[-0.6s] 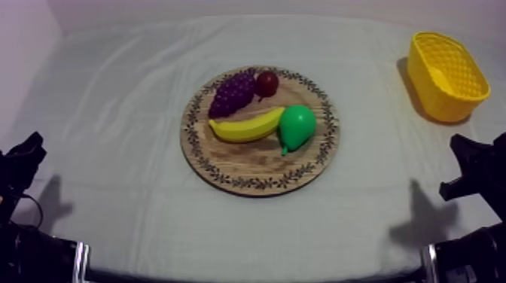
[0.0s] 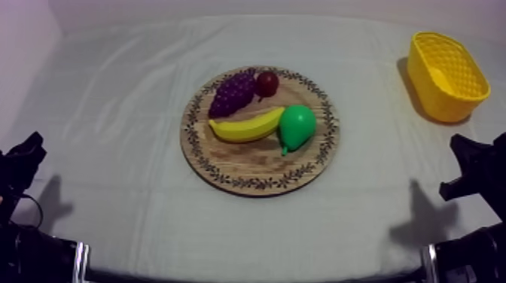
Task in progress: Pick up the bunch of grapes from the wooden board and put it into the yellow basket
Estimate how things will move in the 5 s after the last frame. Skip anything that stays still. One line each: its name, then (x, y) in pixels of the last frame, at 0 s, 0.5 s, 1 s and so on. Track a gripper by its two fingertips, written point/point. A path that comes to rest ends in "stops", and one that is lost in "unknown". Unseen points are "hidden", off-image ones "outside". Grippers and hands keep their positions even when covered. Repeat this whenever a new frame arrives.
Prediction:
robot's right gripper: (463, 145)/(463, 145) (463, 145)/(463, 145) (461, 148)/(461, 148) (478, 107)/(479, 107) outside outside outside (290, 22)/(291, 18) (268, 62)/(281, 23) (258, 84)/(270, 44) (247, 100)/(257, 61)

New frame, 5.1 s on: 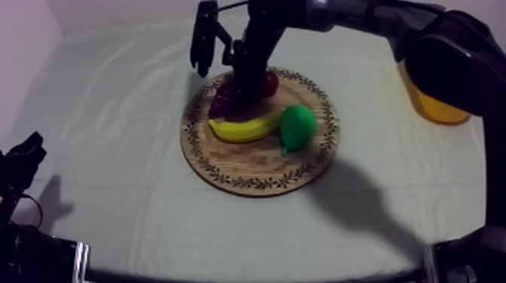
purple bunch of grapes: (233, 94) (236, 87) (240, 80) (312, 52) (384, 24) (433, 30) (443, 77) (435, 84) stops
dark red cherry: (266, 84) (273, 85) (280, 86) (276, 85) (271, 84) stops
robot's right gripper: (245, 103)/(255, 64) (249, 97)/(257, 65) (258, 90)/(266, 59) (303, 34)/(321, 6) (384, 2)/outside (432, 32)/(460, 31) (437, 46)/(474, 49) (463, 43)/(499, 45) (491, 81)/(500, 80) (470, 140)/(471, 139) (460, 147)/(460, 146)

